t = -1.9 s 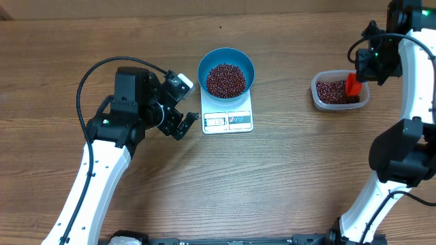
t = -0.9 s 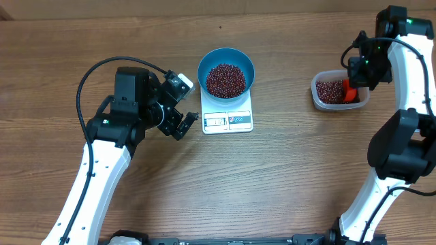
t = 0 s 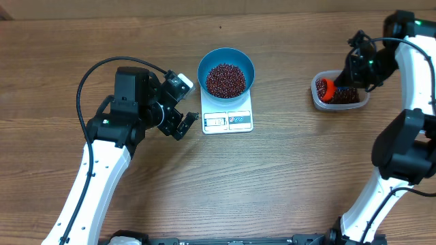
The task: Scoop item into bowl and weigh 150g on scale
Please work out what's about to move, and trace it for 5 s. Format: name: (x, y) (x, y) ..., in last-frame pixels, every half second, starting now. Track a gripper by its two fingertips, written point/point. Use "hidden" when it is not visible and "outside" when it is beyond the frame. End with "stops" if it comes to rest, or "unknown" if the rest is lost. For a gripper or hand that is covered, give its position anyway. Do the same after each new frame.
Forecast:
orange measuring scoop: (332, 88) (349, 84) (350, 83) (324, 75) (287, 70) (256, 66) (240, 61) (237, 54) (237, 51) (242, 43) (238, 49)
robot's right gripper: (338, 85)/(338, 85) (368, 85)/(368, 85) (372, 85)/(372, 85) (357, 78)/(357, 78) (306, 71)/(306, 71) (271, 63)/(271, 63) (253, 58)/(253, 58) (245, 56)/(245, 56) (243, 56)/(243, 56) (253, 47)/(253, 47) (249, 50)/(249, 50)

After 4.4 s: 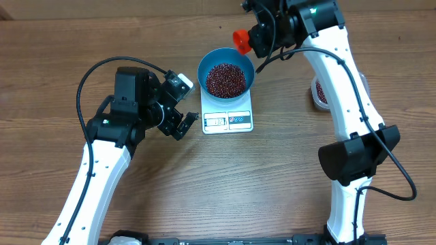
orange measuring scoop: (243, 42) (238, 49) (238, 50) (252, 47) (282, 47) (356, 62) (349, 78) (342, 87) (339, 89) (335, 91) (329, 90)
robot's right gripper: (254, 44)/(254, 44) (249, 50)/(249, 50) (248, 53)/(248, 53) (247, 53)/(247, 53) (302, 44)/(302, 44) (366, 63)/(366, 63) (354, 81)/(354, 81) (350, 84)/(350, 84) (345, 88)/(345, 88) (337, 88)/(337, 88) (334, 87)/(334, 87)

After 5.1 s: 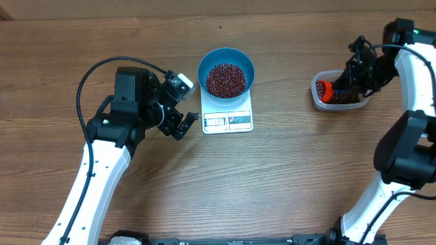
orange measuring scoop: (329, 91) (352, 89) (358, 84) (342, 69) (293, 65) (272, 61) (251, 57) (237, 56) (236, 58) stops
robot's right gripper: (336, 89)/(336, 89) (366, 89)/(366, 89) (377, 88)/(377, 88) (365, 75)/(365, 75) (306, 69)/(306, 69) (268, 67)/(268, 67) (253, 56)/(253, 56) (247, 57)/(247, 57) (245, 59)/(245, 59) stops

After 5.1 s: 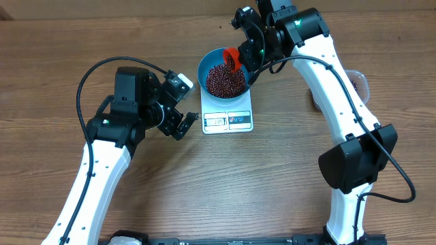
robot's right gripper: (243, 59)/(243, 59) (242, 60)/(242, 60) (251, 56)/(251, 56) (250, 56)/(250, 56) (248, 59)/(248, 59) (248, 59)/(248, 59) (250, 59)/(250, 59) (248, 62)/(248, 62) (256, 58)/(256, 58) stops

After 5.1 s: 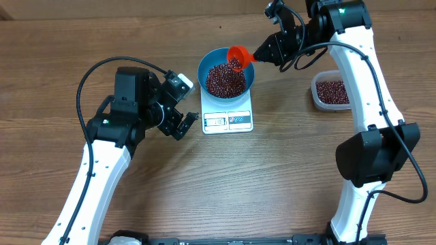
orange measuring scoop: (241, 58) (241, 58) (242, 58) (242, 57) (243, 56) (243, 55) (239, 55) (236, 54) (237, 53) (239, 50) (243, 47)
robot's right gripper: (258, 56)/(258, 56) (258, 56)/(258, 56) (258, 57)/(258, 57) (258, 54)/(258, 54) (259, 55)/(259, 55) (257, 55)/(257, 55) (248, 56)/(248, 56) (246, 55)/(246, 55) (238, 58)/(238, 57) (253, 49)/(253, 49) (251, 49)/(251, 49)

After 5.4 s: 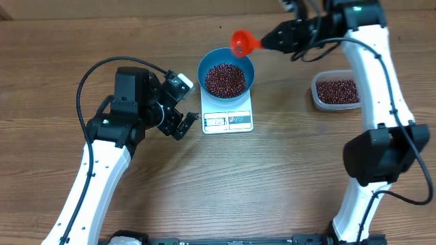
orange measuring scoop: (246, 44) (299, 55) (352, 67) (346, 70) (300, 67) (255, 64) (235, 65) (234, 67) (232, 70) (235, 69) (237, 68)
robot's right gripper: (270, 41)/(270, 41) (381, 50)/(381, 50) (372, 66)/(372, 66) (333, 48)/(333, 48) (251, 50)/(251, 50) (242, 65)/(243, 65) (244, 65)/(244, 65) (246, 69)/(246, 69) (239, 72)/(239, 72) (241, 68)/(241, 68) (246, 65)/(246, 65)

